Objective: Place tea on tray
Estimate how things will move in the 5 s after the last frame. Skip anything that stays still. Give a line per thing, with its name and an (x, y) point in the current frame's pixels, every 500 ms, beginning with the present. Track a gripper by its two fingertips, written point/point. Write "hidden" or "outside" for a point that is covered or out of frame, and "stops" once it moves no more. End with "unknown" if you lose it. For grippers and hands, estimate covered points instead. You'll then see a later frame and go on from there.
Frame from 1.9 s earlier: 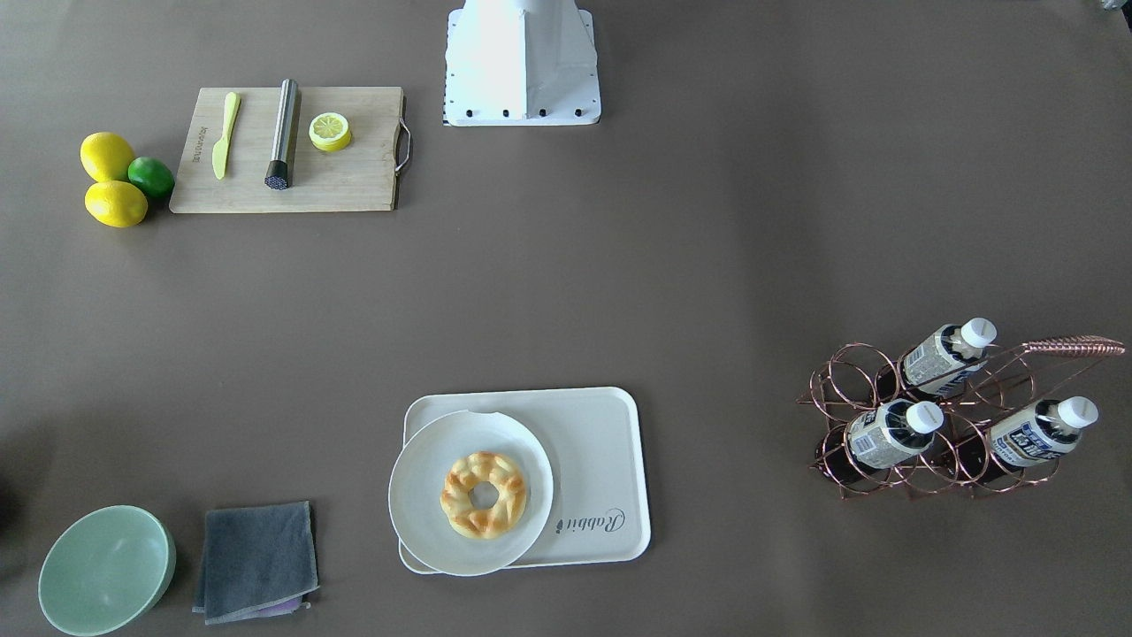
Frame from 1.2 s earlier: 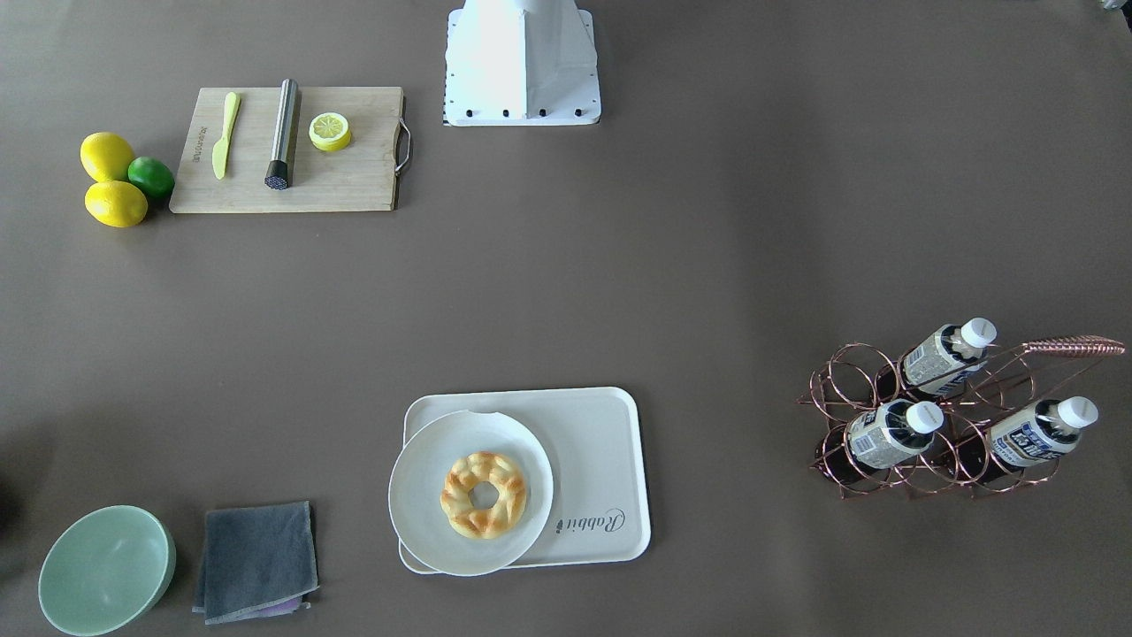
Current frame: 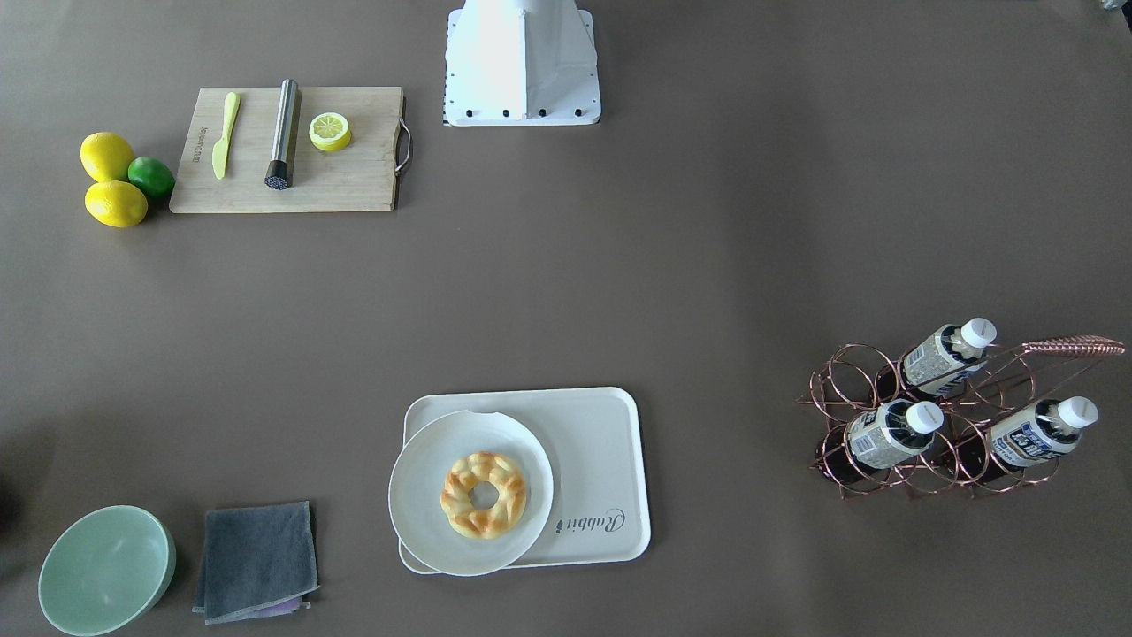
robot's left gripper: outside outside outside outside outside outside outside outside (1127, 231)/(1055, 220) (1026, 290)/(954, 284) (1002, 326)/(928, 318)

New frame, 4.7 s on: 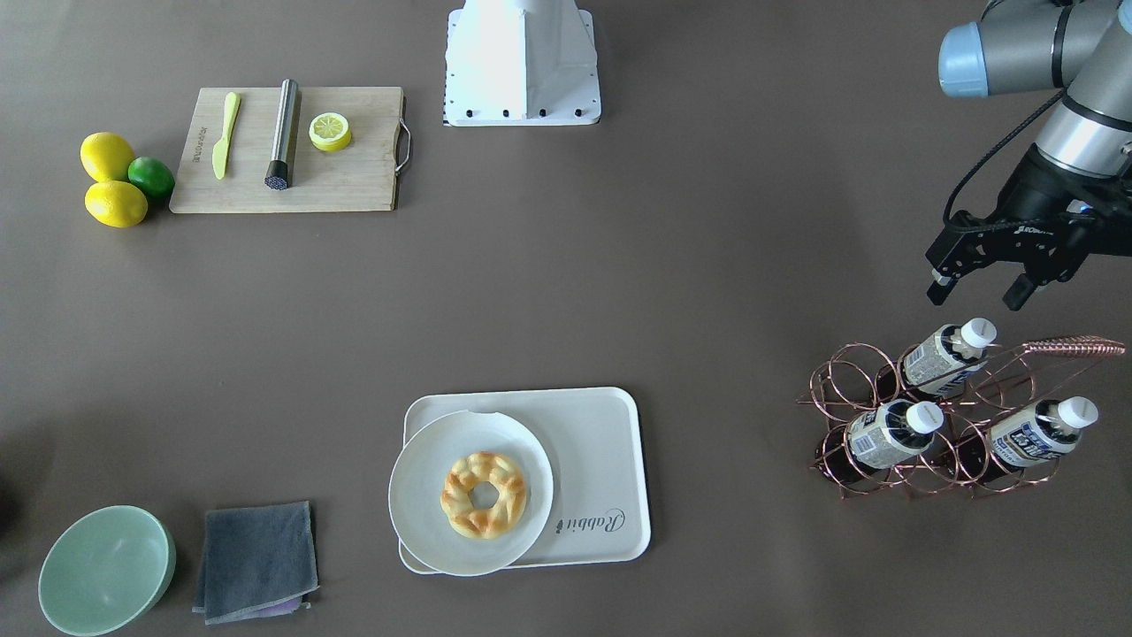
tea bottle with white cap: (936, 363) (936, 363) (936, 363) (947, 362) (958, 360) (944, 325) (929, 289) (853, 265) (666, 265) (520, 266) (512, 269)
robot's left gripper: (1010, 305)/(939, 300) (1002, 330)/(929, 322) (1002, 333)/(934, 326) (994, 337)/(957, 334) (1022, 333)/(995, 332) (1068, 278)/(1036, 276) (999, 208)/(963, 208) (704, 207)/(672, 207) (554, 218)/(526, 216) (528, 234)/(502, 232) (531, 233)/(505, 231)

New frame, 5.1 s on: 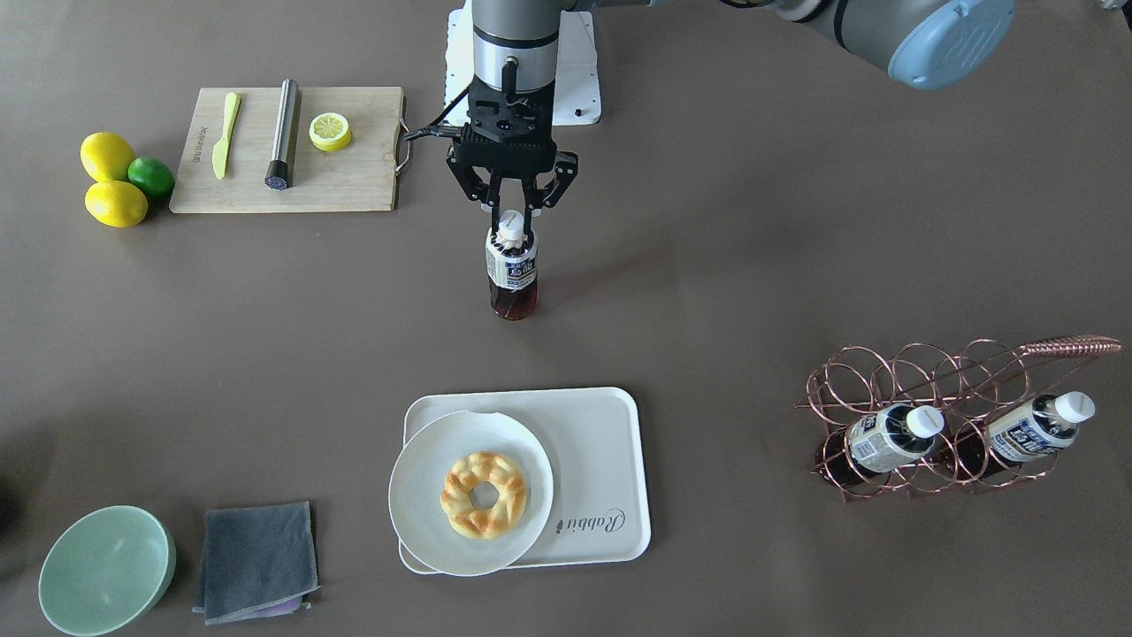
tea bottle with white cap: (511, 269) (515, 269) (520, 269) (524, 269) (524, 269) (524, 269) (524, 269) (524, 269) (525, 270) (528, 275) (545, 313)
robot's left gripper: (533, 234)/(507, 231) (540, 235)/(514, 233) (571, 213)/(497, 204) (702, 202)/(621, 191) (934, 199)/(844, 183) outside/(1041, 183) outside/(1096, 192) outside/(1114, 187) outside/(1115, 183) outside/(1116, 183) outside/(1128, 180)
robot's right gripper: outside outside outside outside outside (199, 241)/(116, 250) (456, 217)/(381, 227) (539, 212)/(470, 219) (547, 221)/(492, 226) (539, 230)/(513, 231) (555, 266)/(526, 267)

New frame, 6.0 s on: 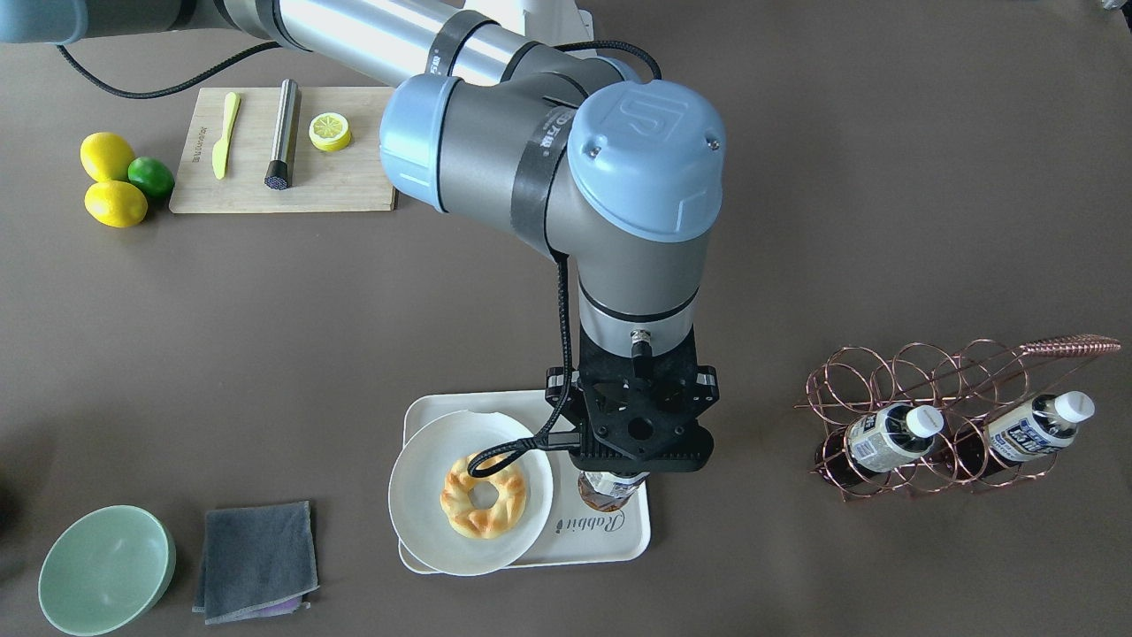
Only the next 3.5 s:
tea bottle with white cap: (610, 472) (605, 466) (599, 459) stops
robot's right gripper: (644, 436)/(610, 436) (628, 446)/(596, 446) (635, 437)/(598, 439) (667, 417)/(576, 424) (486, 345)/(390, 357) (139, 276)/(41, 293) outside outside

